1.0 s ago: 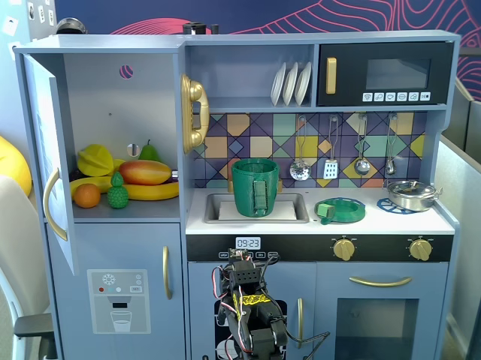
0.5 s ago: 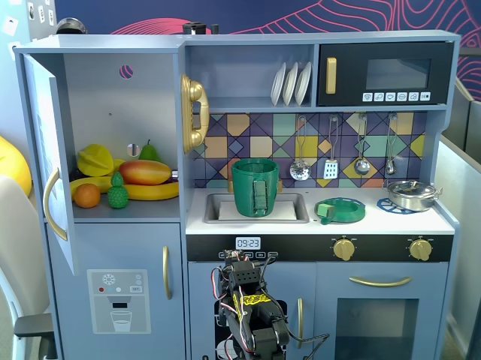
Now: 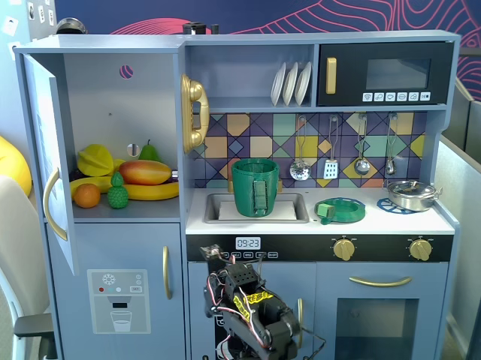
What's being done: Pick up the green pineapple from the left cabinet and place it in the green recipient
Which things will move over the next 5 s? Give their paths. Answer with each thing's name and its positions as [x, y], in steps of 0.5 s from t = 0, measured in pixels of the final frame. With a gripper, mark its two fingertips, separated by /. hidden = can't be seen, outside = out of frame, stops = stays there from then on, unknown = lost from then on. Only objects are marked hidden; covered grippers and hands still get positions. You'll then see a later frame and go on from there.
gripper: [219, 308]/[218, 308] [181, 255]/[178, 257] [165, 212]/[148, 217] [155, 193]/[135, 199] [146, 191]/[122, 197] [142, 191]/[116, 196] [133, 183]/[107, 189] [124, 181]/[98, 188] [120, 181]/[94, 189] [115, 181]/[107, 184] [119, 180]/[112, 183]

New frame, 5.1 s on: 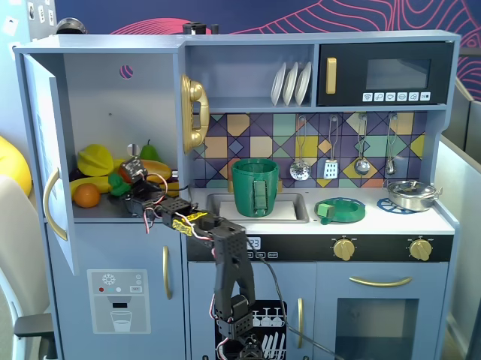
green toy pineapple: [120, 187] [162, 170] [203, 152] [236, 138] hidden hidden hidden hidden hidden hidden hidden
gripper: [119, 176]/[113, 180] [139, 159]/[132, 163] [209, 138]/[202, 139] [247, 128]/[240, 129] [263, 130]/[256, 130] [267, 128]/[254, 129] [267, 127]/[244, 126] [249, 139]/[226, 138] [247, 221]/[220, 221] [250, 296]/[222, 295] [250, 327]/[222, 327]

